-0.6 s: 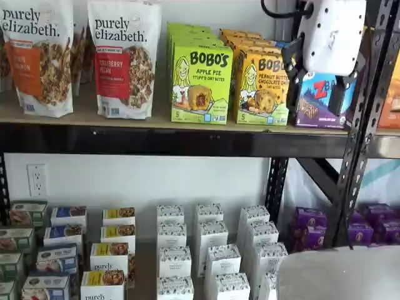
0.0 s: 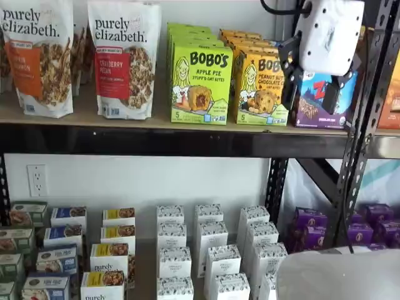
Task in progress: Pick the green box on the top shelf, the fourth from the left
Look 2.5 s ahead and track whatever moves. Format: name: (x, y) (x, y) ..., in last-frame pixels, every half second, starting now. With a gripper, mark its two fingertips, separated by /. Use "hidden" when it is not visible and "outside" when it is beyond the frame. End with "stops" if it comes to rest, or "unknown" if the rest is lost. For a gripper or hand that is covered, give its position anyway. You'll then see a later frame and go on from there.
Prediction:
white gripper with black fingers: (286, 106)/(327, 112) (274, 100)/(314, 104) (253, 88)/(292, 92) (233, 76)/(271, 81) (215, 62)/(254, 67) (208, 51)/(243, 58)

